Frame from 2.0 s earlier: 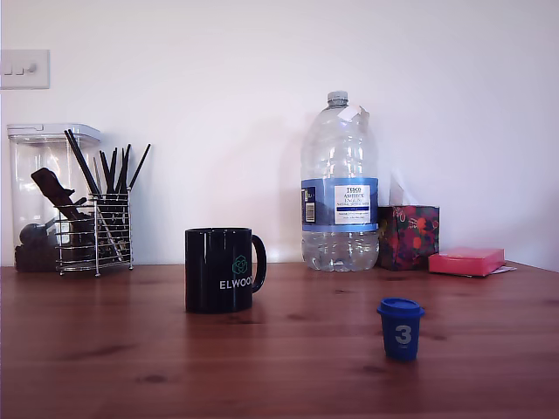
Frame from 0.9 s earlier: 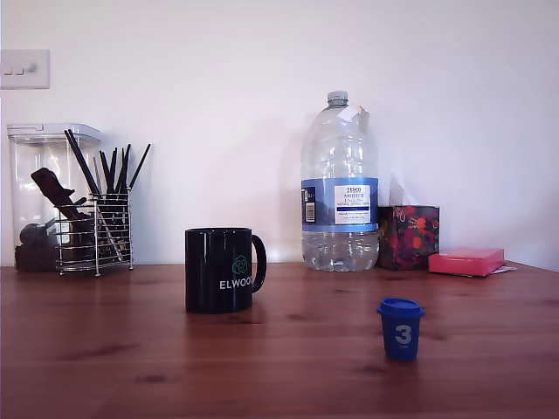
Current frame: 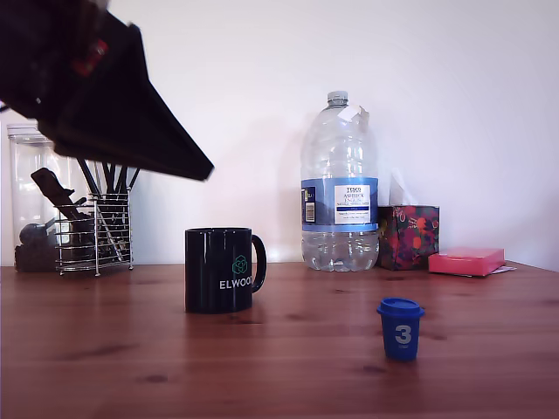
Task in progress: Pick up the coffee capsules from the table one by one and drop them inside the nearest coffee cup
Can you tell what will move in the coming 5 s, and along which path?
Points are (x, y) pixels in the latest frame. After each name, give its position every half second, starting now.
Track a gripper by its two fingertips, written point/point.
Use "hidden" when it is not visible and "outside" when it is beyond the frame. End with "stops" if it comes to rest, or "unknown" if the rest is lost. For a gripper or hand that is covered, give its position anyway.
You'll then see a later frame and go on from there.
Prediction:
blue coffee capsule: (401, 328) (401, 328) (401, 328) (401, 328) (401, 328) (401, 328) (401, 328) (401, 328) (402, 329) (405, 324) (361, 235)
black robot gripper: (207, 175)/(211, 168) (214, 184)/(222, 177) (244, 186)/(268, 177) (276, 196)/(310, 186) (318, 243)/(331, 234) (362, 285)/(356, 277) (412, 307)/(398, 296) (442, 319)/(424, 307) (427, 341)/(410, 329) (421, 344)/(403, 333) (374, 253)/(356, 247)

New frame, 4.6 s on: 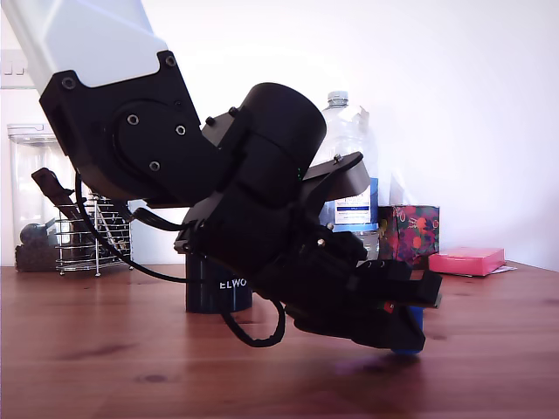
blue coffee capsule: (405, 323) (350, 213) (278, 162) (204, 150) (180, 146) (217, 178) (226, 207) hidden hidden hidden hidden
pale green coffee capsule: hidden hidden hidden hidden hidden hidden hidden hidden (372, 397) (243, 391) (140, 383)
black robot gripper: (421, 343)/(403, 333) (362, 230)/(345, 225) (288, 178)/(272, 175) (212, 165)/(198, 163) (189, 160)/(174, 160) (224, 190)/(208, 189) (232, 218)/(215, 218) (234, 227)/(208, 228) (221, 217)/(197, 219) (184, 196)/(169, 196) (152, 181)/(146, 181)

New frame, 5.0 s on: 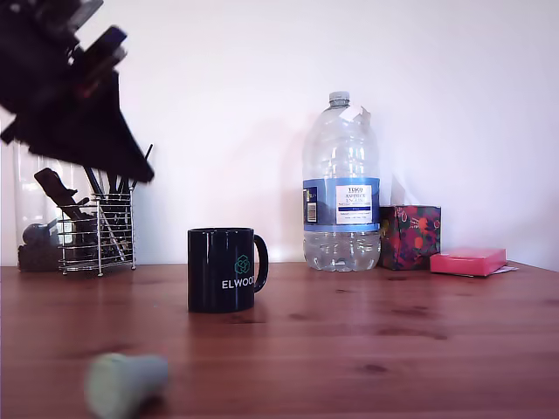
pale green coffee capsule: (127, 385) (258, 367) (268, 328) (174, 321) (128, 350) (117, 384) (214, 387) (267, 369) (303, 348) (299, 325) (266, 318)
black robot gripper: (150, 176)/(144, 176) (164, 223)/(158, 224) (168, 239)/(167, 236) (173, 268)/(140, 273) (177, 282)/(152, 285) (180, 289)/(183, 283) (214, 314)/(216, 304) (222, 321)/(226, 287) (248, 323)/(249, 276) (308, 313)/(296, 282) (286, 316)/(260, 306)

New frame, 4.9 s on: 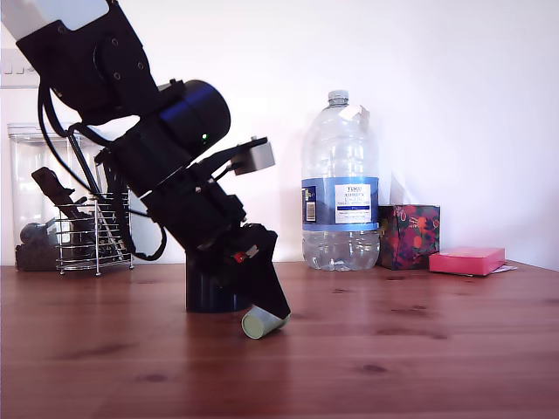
pale green coffee capsule: (266, 318) (270, 318) (275, 318) (274, 318) (272, 307) (270, 288) (248, 258) (210, 209) (196, 171) (203, 182) (215, 206)
black robot gripper: (286, 316)/(260, 306) (285, 316)/(257, 311) (283, 316)/(253, 317) (287, 322)/(255, 320) (286, 314)/(255, 310) (281, 296)/(253, 291) (258, 267)/(232, 264) (221, 221)/(197, 218) (207, 182)/(184, 179) (213, 191)/(191, 189) (224, 214)/(202, 212)

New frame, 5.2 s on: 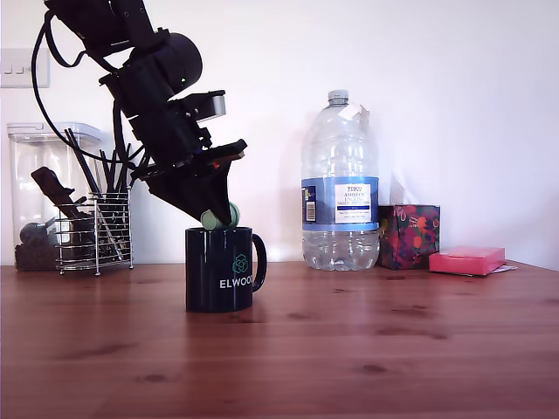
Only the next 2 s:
black robot gripper: (228, 223)/(207, 221) (233, 222)/(206, 225) (235, 214)/(204, 217) (213, 169)/(206, 170) (165, 107)/(159, 110)

